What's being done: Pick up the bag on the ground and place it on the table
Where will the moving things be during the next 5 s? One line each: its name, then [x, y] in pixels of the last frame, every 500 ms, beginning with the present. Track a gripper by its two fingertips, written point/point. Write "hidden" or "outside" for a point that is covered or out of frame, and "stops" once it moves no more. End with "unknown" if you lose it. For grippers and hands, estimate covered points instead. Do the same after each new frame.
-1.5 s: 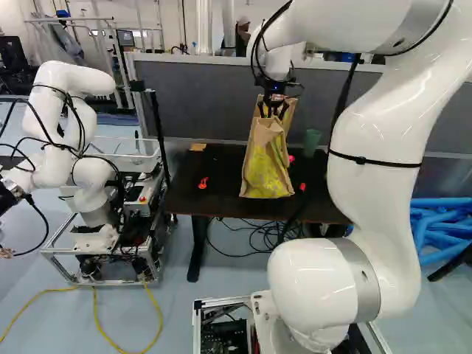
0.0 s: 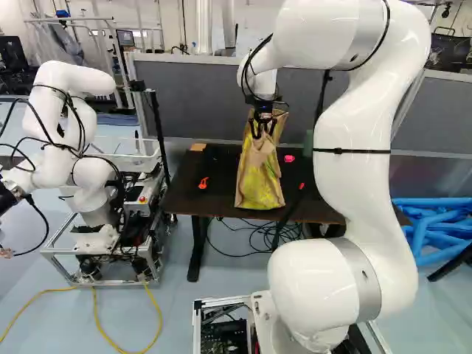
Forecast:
yellow and brown shopping bag: [260, 162] [260, 162] [260, 162] [260, 162] [260, 162] [260, 162] [260, 162] [260, 159] [258, 154] [256, 149] [254, 144]
robot's right gripper: [260, 152]/[261, 152] [249, 149]/[272, 151] [247, 146]/[276, 148] [247, 140]/[278, 141] [249, 133]/[281, 134] [251, 128]/[284, 129] stops

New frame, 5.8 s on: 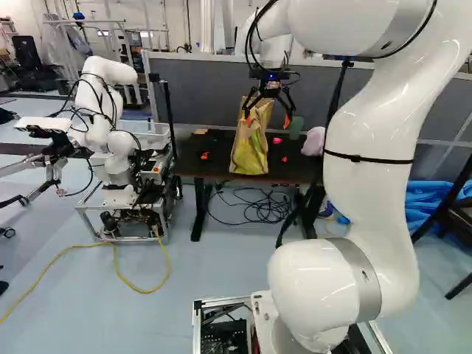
robot's right gripper: [251, 127]/[284, 128] [251, 127]/[284, 128] [251, 127]/[284, 128] [251, 127]/[284, 129] [250, 128]/[283, 130] [249, 131]/[281, 133] [247, 135]/[278, 137] [244, 139]/[274, 141] [242, 144]/[272, 146] [241, 148]/[270, 150] [241, 152]/[271, 152]

